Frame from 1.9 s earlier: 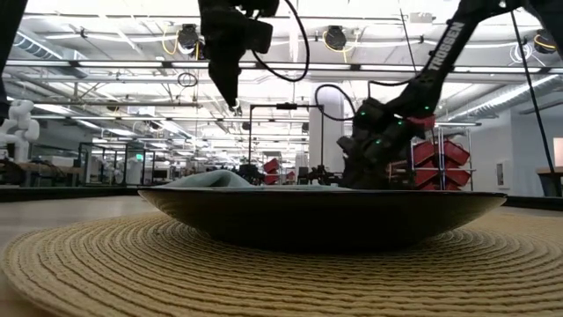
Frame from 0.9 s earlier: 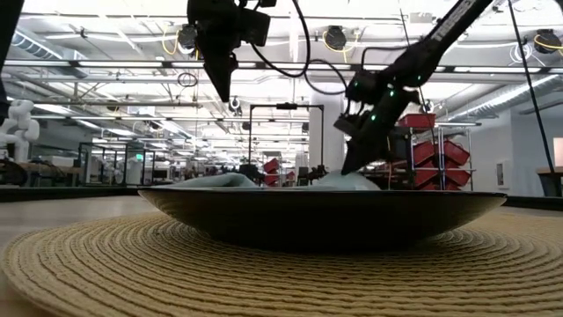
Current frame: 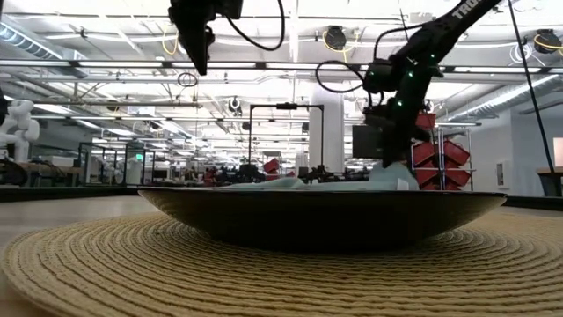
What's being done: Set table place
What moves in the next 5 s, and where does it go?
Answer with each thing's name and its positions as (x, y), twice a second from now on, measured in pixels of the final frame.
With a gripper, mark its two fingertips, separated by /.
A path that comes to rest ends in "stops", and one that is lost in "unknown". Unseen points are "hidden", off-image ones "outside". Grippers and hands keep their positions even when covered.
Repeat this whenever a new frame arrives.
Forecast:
light teal cloth: (321, 186) (323, 185) (323, 185) (318, 187) (313, 189) (311, 189) (307, 190) (297, 191) hidden hidden hidden
robot's left gripper: (203, 75)/(200, 65) (193, 77)/(189, 68) (200, 136)/(194, 139) (206, 161)/(200, 168) (215, 187)/(206, 201) (227, 197)/(220, 212) (212, 210)/(212, 210) (186, 202)/(186, 202) (172, 207)/(171, 208) (178, 194)/(173, 199) (185, 202)/(181, 208)
robot's right gripper: (388, 168)/(388, 168) (384, 165)/(384, 165) (376, 163)/(379, 164) (352, 127)/(358, 138) (346, 97)/(351, 119) (340, 93)/(344, 115) (335, 90)/(339, 112) (335, 93)/(339, 112) (357, 107)/(361, 126) (381, 162)/(388, 178) (399, 205)/(406, 214)

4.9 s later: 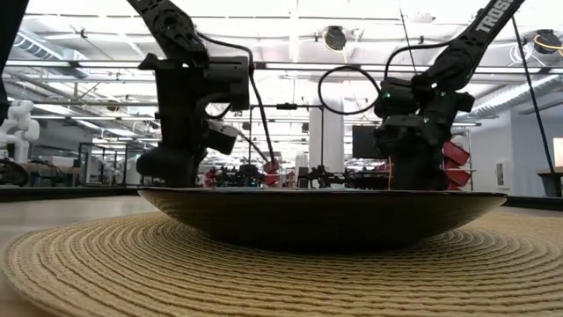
robot's left gripper: (189, 198)/(185, 204) (173, 209)/(168, 216) (152, 197)/(146, 202) (188, 181)/(185, 186) (180, 184)/(176, 189) (171, 188)/(167, 195) (177, 197)/(173, 205) (179, 196)/(175, 203) (184, 191)/(181, 199) (179, 194)/(175, 202) (186, 194)/(185, 197)
robot's right gripper: (397, 202)/(405, 213) (424, 212)/(429, 219) (401, 158)/(405, 167) (378, 139)/(381, 148) (375, 135)/(376, 144) (367, 128)/(367, 136) stops

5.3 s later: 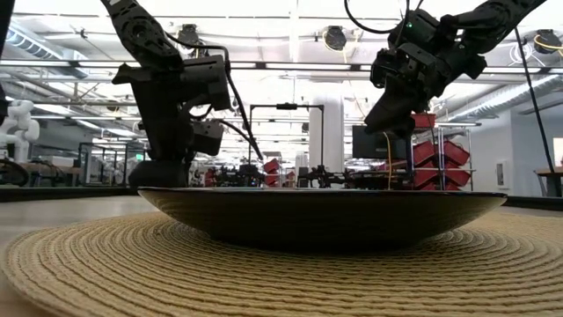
light teal cloth: hidden hidden hidden hidden hidden (280, 199) (280, 199) (280, 199) (280, 199) (274, 198) (261, 197)
robot's left gripper: (185, 197)/(185, 197) (178, 191)/(178, 191) (171, 193)/(171, 193) (167, 184)/(167, 184) (161, 192)/(161, 192) (154, 197)/(151, 201) (159, 190)/(152, 201) (185, 158)/(184, 166) (195, 191)/(195, 195) (194, 205)/(194, 210) (176, 214)/(176, 218)
robot's right gripper: (364, 126)/(363, 134) (363, 126)/(363, 133) (362, 125)/(362, 133) (362, 125)/(362, 133) (362, 127)/(362, 134) (364, 146)/(365, 154) (365, 150)/(366, 158) (372, 179)/(376, 185) (375, 184)/(377, 188) (375, 208)/(378, 211) (347, 207)/(350, 210)

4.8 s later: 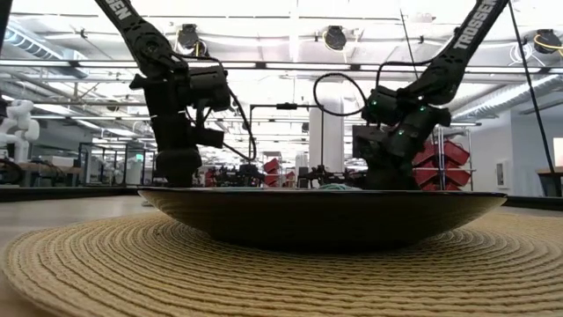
light teal cloth: (269, 197) (250, 197) (227, 198) (213, 197) (210, 197) (209, 197) (209, 198) stops
robot's left gripper: (182, 210)/(183, 214) (172, 217)/(171, 221) (167, 207)/(165, 210) (163, 206)/(161, 209) (173, 175)/(173, 180) (161, 205)/(161, 210) (158, 207)/(158, 212) (152, 212)/(152, 216) (166, 209)/(167, 210) (165, 194)/(166, 196) (177, 180)/(177, 183)
robot's right gripper: (364, 208)/(368, 211) (325, 198)/(329, 201) (310, 201)/(314, 203) (290, 181)/(292, 184) (281, 171)/(284, 174) (294, 184)/(297, 186) (320, 204)/(323, 206) (312, 200)/(316, 202) (300, 194)/(303, 196) (292, 172)/(295, 174) (305, 175)/(308, 177)

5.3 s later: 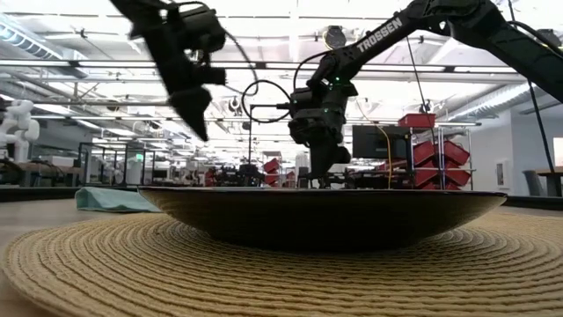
light teal cloth: (205, 199) (205, 199) (205, 199) (205, 199) (205, 199) (205, 199) (205, 199) (201, 199) (195, 199) (189, 199) (182, 200)
robot's left gripper: (204, 140)/(206, 142) (225, 162)/(225, 161) (256, 150)/(256, 150) (252, 148)/(254, 148) (215, 161)/(215, 157) (166, 176)/(161, 171) (163, 195)/(156, 190) (146, 224)/(139, 222) (135, 225)/(125, 223) (135, 225)/(126, 224) (119, 217)/(109, 215)
robot's right gripper: (314, 175)/(318, 179) (321, 177)/(325, 181) (327, 179)/(330, 182) (337, 196)/(340, 199) (331, 168)/(333, 171) (285, 152)/(287, 157) (274, 185)/(278, 190) (275, 184)/(278, 189) (292, 197)/(296, 200) (286, 206)/(290, 210) (298, 197)/(302, 199)

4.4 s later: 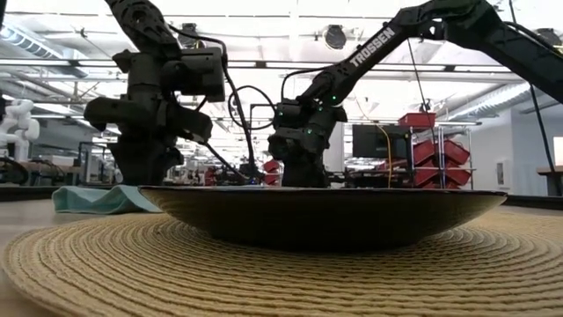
light teal cloth: (190, 199) (183, 200) stops
robot's left gripper: (136, 225)/(127, 223) (121, 222)/(111, 220) (117, 214)/(107, 212) (160, 190)/(153, 188) (200, 140)/(197, 141) (188, 159)/(188, 161) (210, 168)/(208, 172) (223, 172)/(223, 170) (231, 183)/(232, 182) (227, 189)/(227, 188) (227, 194)/(227, 192)
robot's right gripper: (285, 206)/(289, 210) (298, 201)/(302, 203) (304, 193)/(307, 195) (287, 159)/(290, 162) (299, 161)/(302, 164) (312, 172)/(315, 176) (316, 179)/(319, 180) (313, 169)/(316, 177) (313, 191)/(316, 196) (304, 187)/(308, 193) (305, 194)/(309, 200)

